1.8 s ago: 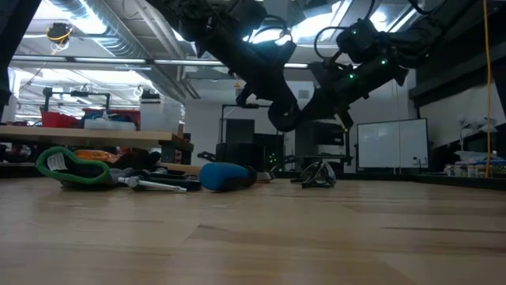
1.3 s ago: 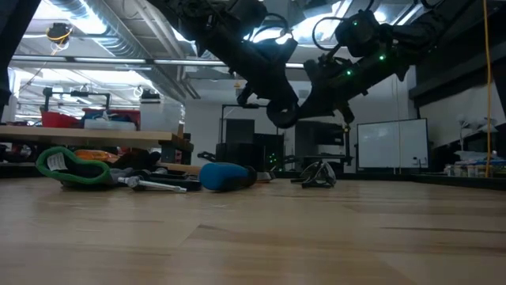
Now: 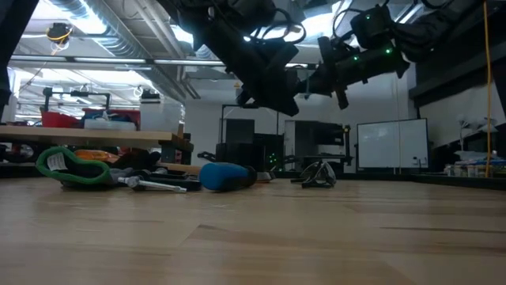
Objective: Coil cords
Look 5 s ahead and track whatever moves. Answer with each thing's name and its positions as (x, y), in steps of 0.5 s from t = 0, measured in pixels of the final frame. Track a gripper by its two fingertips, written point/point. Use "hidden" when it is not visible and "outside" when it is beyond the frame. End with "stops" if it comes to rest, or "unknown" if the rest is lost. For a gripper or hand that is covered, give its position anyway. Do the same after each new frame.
black spool with green cord: (288, 84) (298, 81) (306, 77) (310, 75) (310, 73) (311, 70) (314, 75) (323, 89) (331, 103) (340, 112) (348, 110)
robot's left gripper: (293, 114)/(295, 113) (301, 116)/(309, 111) (323, 117)/(333, 110) (332, 109)/(343, 100) (331, 106)/(341, 98) (330, 117)/(331, 116) (310, 134)/(310, 134) (304, 123)/(304, 123) (296, 136)/(296, 136) (291, 138)/(291, 138) (315, 109)/(315, 109)
robot's right gripper: (299, 90)/(299, 90) (304, 90)/(304, 90) (310, 90)/(310, 90) (310, 86)/(310, 86) (302, 73)/(302, 73) (305, 72)/(305, 72) (331, 81)/(331, 81) (353, 112)/(353, 112) (347, 112)/(347, 112) (356, 119)/(356, 119) (360, 113)/(360, 113)

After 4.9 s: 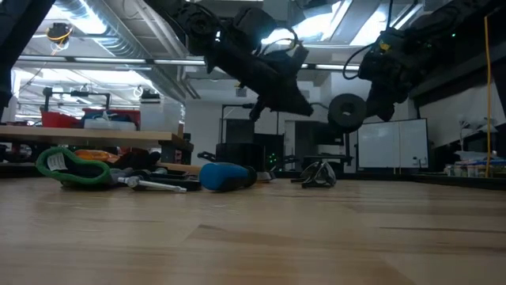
black spool with green cord: (347, 113) (349, 97) (350, 101) (347, 101) (343, 97) (340, 102) (333, 118) (324, 145) (316, 168) stops
robot's left gripper: (312, 113)/(312, 113) (326, 95)/(326, 95) (332, 89)/(332, 89) (330, 95)/(330, 95) (330, 94)/(331, 94) (331, 93)/(331, 93) (326, 100)/(326, 100) (303, 89)/(303, 89) (298, 89)/(298, 89) (297, 92)/(299, 88) (285, 146)/(290, 144)
robot's right gripper: (360, 116)/(360, 116) (361, 102)/(361, 102) (362, 109)/(362, 109) (360, 108)/(360, 108) (353, 102)/(353, 102) (351, 101)/(350, 103) (349, 98)/(345, 103) (357, 104)/(355, 108) (361, 82)/(360, 85) (354, 79)/(354, 82) (349, 111)/(349, 113)

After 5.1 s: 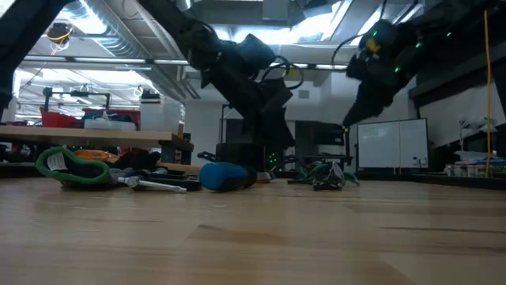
black spool with green cord: (318, 171) (318, 171) (318, 171) (318, 171) (317, 171) (316, 171) (316, 171) (315, 170) (310, 169) (303, 167) (296, 165)
robot's left gripper: (287, 148)/(292, 146) (293, 138)/(297, 134) (296, 137)/(300, 133) (297, 137)/(301, 133) (299, 136)/(302, 133) (298, 138)/(301, 134) (296, 140)/(299, 137) (296, 140)/(299, 137) (299, 139)/(302, 136) (297, 142)/(299, 139) (296, 144)/(298, 141)
robot's right gripper: (347, 122)/(347, 124) (339, 149)/(340, 152) (332, 153)/(334, 158) (333, 163)/(336, 168) (323, 156)/(327, 162) (321, 158)/(324, 164) (326, 159)/(329, 165) (324, 166)/(328, 172) (318, 164)/(322, 170) (311, 165)/(312, 166) (307, 155)/(307, 155)

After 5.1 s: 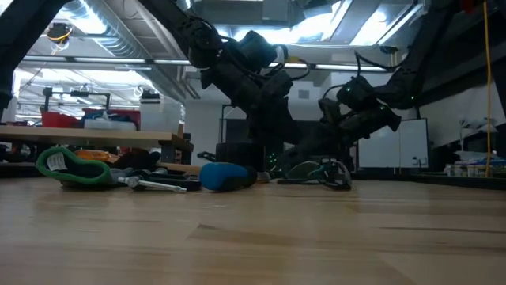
black spool with green cord: (294, 165) (291, 131) (290, 101) (290, 85) (290, 79) (289, 73) (298, 70) (309, 68) (311, 66) (322, 47) (322, 43)
robot's left gripper: (296, 144)/(299, 141) (295, 145)/(298, 143) (294, 132)/(299, 132) (289, 119)/(299, 117) (301, 131)/(311, 129) (306, 131)/(308, 131) (317, 118)/(317, 118) (304, 133)/(304, 133) (302, 126)/(307, 126) (310, 100)/(320, 98) (296, 66)/(303, 68)
robot's right gripper: (306, 152)/(306, 152) (301, 125)/(301, 125) (298, 98)/(298, 98) (300, 82)/(300, 82) (301, 72)/(301, 72) (301, 70)/(301, 70) (311, 67)/(311, 67) (320, 67)/(320, 67) (323, 66)/(323, 66) (337, 48)/(337, 48) (338, 47)/(338, 47)

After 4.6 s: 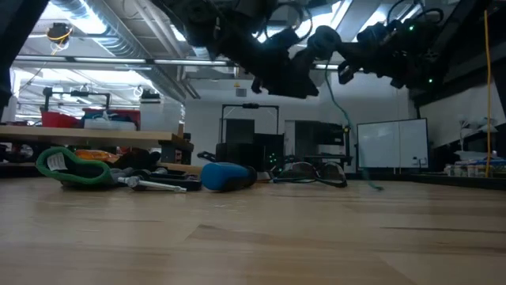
black spool with green cord: (324, 43) (321, 43) (320, 35) (319, 29) (319, 29) (315, 31) (310, 34) (309, 35) (307, 37) (306, 40) (306, 44)
robot's left gripper: (307, 96)/(317, 95) (293, 64)/(300, 66) (296, 61)/(301, 62) (303, 47)/(308, 48) (308, 42)/(310, 43) (305, 55)/(305, 55) (307, 55)/(307, 55) (305, 58)/(305, 58) (301, 61)/(301, 61) stops
robot's right gripper: (338, 47)/(338, 47) (337, 45)/(337, 45) (336, 36)/(336, 36) (336, 36)/(336, 36) (335, 36)/(335, 36) (332, 35)/(332, 35) (325, 37)/(325, 37) (325, 40)/(325, 40) (322, 44)/(322, 44) stops

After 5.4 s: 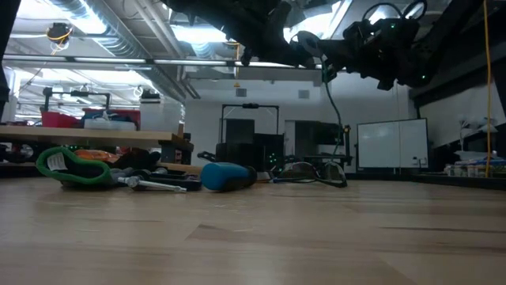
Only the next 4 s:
black spool with green cord: (306, 48) (304, 48) (308, 48) (315, 48) (314, 48) (312, 47) (309, 45) (298, 45) (260, 29)
robot's left gripper: (300, 64)/(300, 64) (293, 75)/(295, 74) (280, 90)/(284, 88) (291, 77)/(295, 74) (294, 59)/(298, 56) (295, 43)/(299, 40) (295, 48)/(299, 46) (290, 50)/(290, 50) (261, 28)/(261, 28)
robot's right gripper: (320, 44)/(320, 44) (320, 43)/(320, 43) (324, 43)/(324, 43) (331, 44)/(331, 44) (331, 44)/(331, 44) (327, 43)/(327, 43) (324, 35)/(324, 35) (322, 31)/(319, 32) (347, 2)/(344, 4)

